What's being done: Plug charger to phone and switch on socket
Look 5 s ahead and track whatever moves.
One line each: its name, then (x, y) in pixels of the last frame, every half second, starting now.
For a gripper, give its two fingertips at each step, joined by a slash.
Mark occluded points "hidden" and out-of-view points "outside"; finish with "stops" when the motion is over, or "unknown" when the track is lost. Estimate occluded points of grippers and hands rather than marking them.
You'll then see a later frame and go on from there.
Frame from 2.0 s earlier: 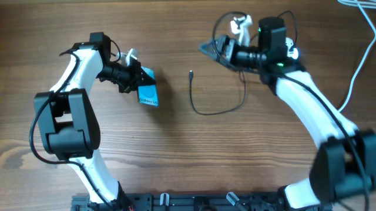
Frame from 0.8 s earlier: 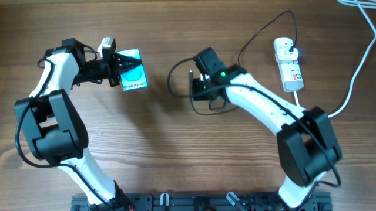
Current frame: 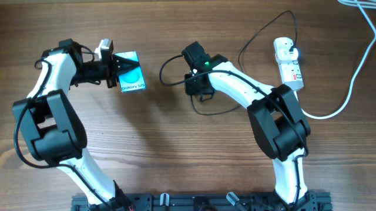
robot's right gripper: (191, 90)/(200, 90) (199, 104)/(199, 104) (203, 107)/(215, 105) (211, 100)/(218, 99) (214, 99)/(214, 99) (209, 98)/(216, 97) (207, 97)/(219, 96) (211, 96)/(216, 96) (213, 96)/(214, 96) (213, 96)/(213, 96) (189, 96)/(190, 96)

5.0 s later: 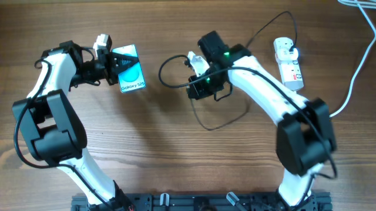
blue-screen smartphone: (129, 69) (129, 68) (127, 68) (124, 68) (120, 68) (120, 68) (120, 68) (123, 69) (126, 69) (129, 69) (131, 70)
black charger cable: (244, 77) (233, 81) (235, 81) (248, 78) (260, 75) (260, 75) (260, 75) (244, 79) (227, 84) (222, 84) (221, 83)
robot's left gripper: (138, 60)/(137, 60) (138, 60)/(138, 59) (135, 59)/(135, 59) (129, 59)/(129, 58) (129, 59)/(129, 58) (129, 59)/(129, 58) (129, 59)/(129, 58) (129, 59)/(129, 58) (136, 61)/(136, 60) (136, 61)/(136, 60) (140, 61)/(139, 61)
robot's right gripper: (189, 96)/(190, 96) (161, 107)/(161, 107) (189, 109)/(190, 109) (221, 108)/(221, 108) (218, 105)/(228, 102) (219, 106)/(226, 105) (223, 108)/(223, 108) (186, 113)/(187, 113) (156, 117)/(156, 117) (149, 115)/(150, 115) (140, 113)/(141, 113)

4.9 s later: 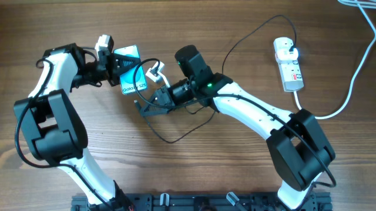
blue-screen smartphone: (130, 70) (131, 72) (133, 71) (138, 71) stops
robot's left gripper: (139, 61)/(139, 61) (140, 64)/(140, 63) (140, 63)/(140, 62) (149, 63)/(149, 62) stops
robot's right gripper: (141, 113)/(141, 113) (142, 109)/(142, 109) (146, 111)/(146, 111) (147, 109)/(147, 109) (149, 106)/(149, 106) stops

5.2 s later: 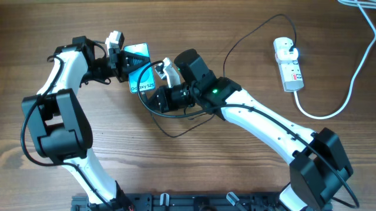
blue-screen smartphone: (139, 68) (139, 68) (139, 68) (139, 69) (141, 69) (141, 68) (141, 69) (141, 71) (147, 77) (140, 75) (140, 76)
robot's left gripper: (149, 60)/(149, 59) (149, 60)/(149, 59) (148, 60)/(148, 60) (148, 61)/(148, 61) (151, 62)/(151, 61) (152, 61)/(151, 61) (151, 61)/(151, 61) (151, 62)/(151, 62) (158, 69)/(157, 68) (150, 67)/(150, 67) (150, 68)/(150, 67)
robot's right gripper: (147, 105)/(147, 105) (147, 104)/(147, 104) (146, 103)/(147, 103) (145, 103)/(145, 103) (147, 103)/(147, 103) (148, 101)/(148, 101) (146, 102)/(147, 102) (146, 103)/(146, 103) (147, 80)/(165, 83) (143, 103)/(156, 101) (138, 113)/(149, 110)

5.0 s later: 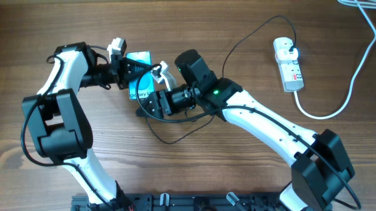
blue-screen smartphone: (140, 76) (140, 74) (140, 74) (140, 73) (140, 73) (141, 73) (146, 75) (152, 76) (155, 77) (153, 74) (153, 73)
robot's left gripper: (150, 68)/(150, 67) (150, 66)/(150, 65) (150, 65)/(150, 65) (150, 65)/(150, 65) (147, 63)/(147, 63) (150, 65)/(150, 64) (159, 67)/(159, 66) (164, 69)/(164, 69) (167, 69)/(166, 69) (166, 67)/(165, 67) (166, 68)/(165, 65)
robot's right gripper: (138, 113)/(149, 110) (143, 107)/(148, 106) (143, 106)/(147, 107) (142, 109)/(143, 109) (140, 105)/(140, 105) (144, 84)/(163, 87) (152, 88)/(157, 88) (150, 90)/(156, 90) (153, 90)/(156, 90) (150, 87)/(152, 87) (149, 84)/(151, 85)

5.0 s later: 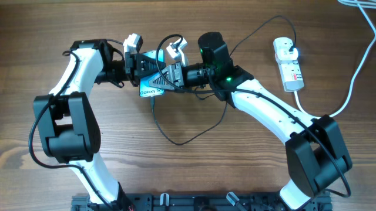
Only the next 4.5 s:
blue-screen smartphone: (153, 73) (155, 73) (157, 73) (161, 71) (176, 78) (186, 93) (186, 97) (186, 93) stops
black charger cable: (227, 84) (227, 83) (227, 83) (230, 82) (238, 82) (247, 83) stops
robot's left gripper: (166, 68)/(165, 65) (167, 66)/(167, 65) (169, 67)/(169, 65) (161, 68)/(159, 62) (150, 70)/(150, 62) (141, 83)/(152, 78) (131, 91)/(147, 88) (125, 94)/(143, 92) stops
robot's right gripper: (149, 84)/(151, 85) (150, 87)/(152, 88) (153, 89)/(153, 90) (153, 88)/(153, 88) (178, 95)/(179, 95) (188, 108)/(188, 108) (188, 106)/(189, 106) (188, 104)/(189, 104) (188, 102)/(192, 102) (182, 101)/(197, 102)

